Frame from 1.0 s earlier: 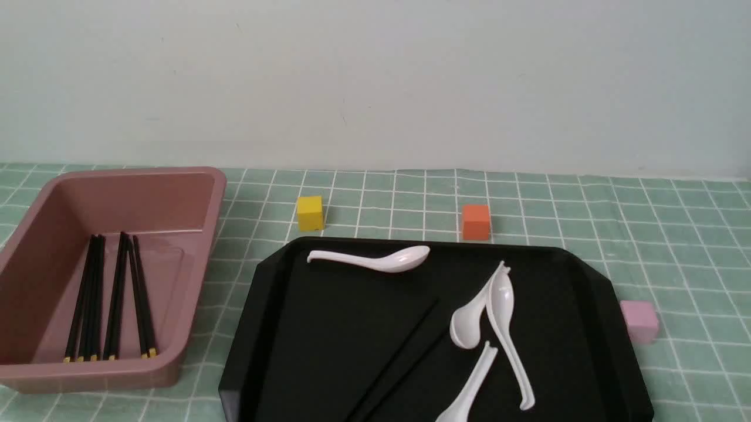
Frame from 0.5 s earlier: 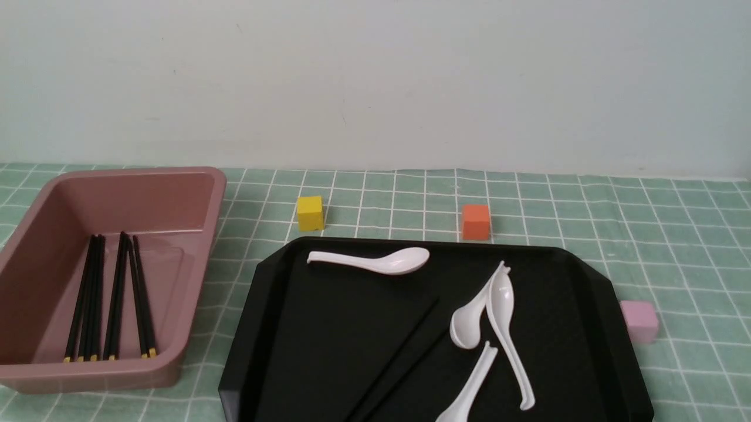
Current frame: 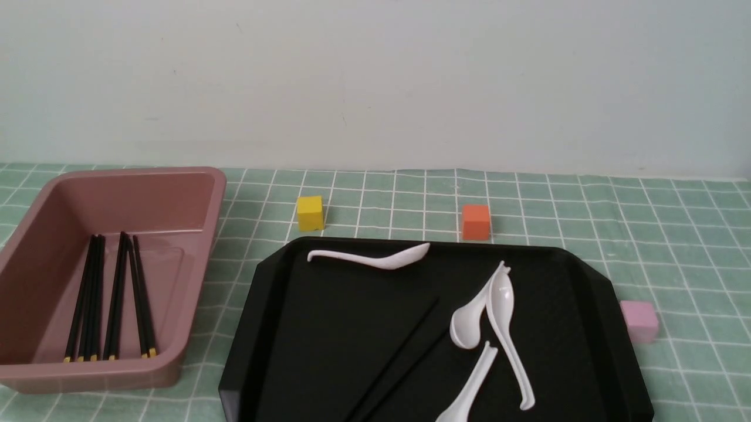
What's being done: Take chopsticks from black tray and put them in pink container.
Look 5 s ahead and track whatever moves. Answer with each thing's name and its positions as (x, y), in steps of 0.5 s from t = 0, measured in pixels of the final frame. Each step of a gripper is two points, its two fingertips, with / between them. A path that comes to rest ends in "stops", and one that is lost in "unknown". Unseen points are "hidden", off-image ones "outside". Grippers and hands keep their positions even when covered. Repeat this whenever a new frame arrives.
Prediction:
black chopstick with gold end: (385, 369) (385, 369) (385, 369) (385, 369) (385, 369) (385, 369) (340, 342) (229, 274) (119, 206) (138, 248) (157, 290)
black chopstick with gold end: (398, 383) (398, 383) (398, 383) (398, 383) (398, 383) (398, 383) (352, 354) (238, 279) (123, 205) (104, 251) (86, 298)
robot's left gripper: outside outside outside (182, 409)/(182, 409) outside (338, 402)/(376, 421) (341, 417)/outside (344, 374)/(357, 379) (105, 272)/(121, 268) (90, 318)/(115, 310) (52, 285)/(72, 279)

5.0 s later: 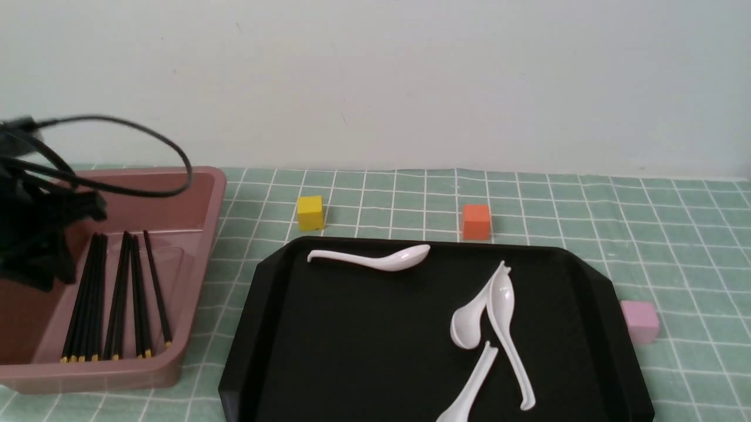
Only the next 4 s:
robot's left gripper: (52, 285)/(72, 279) (46, 315)/(46, 315) (65, 363)/(65, 363) (39, 394)/(39, 394) outside outside stops

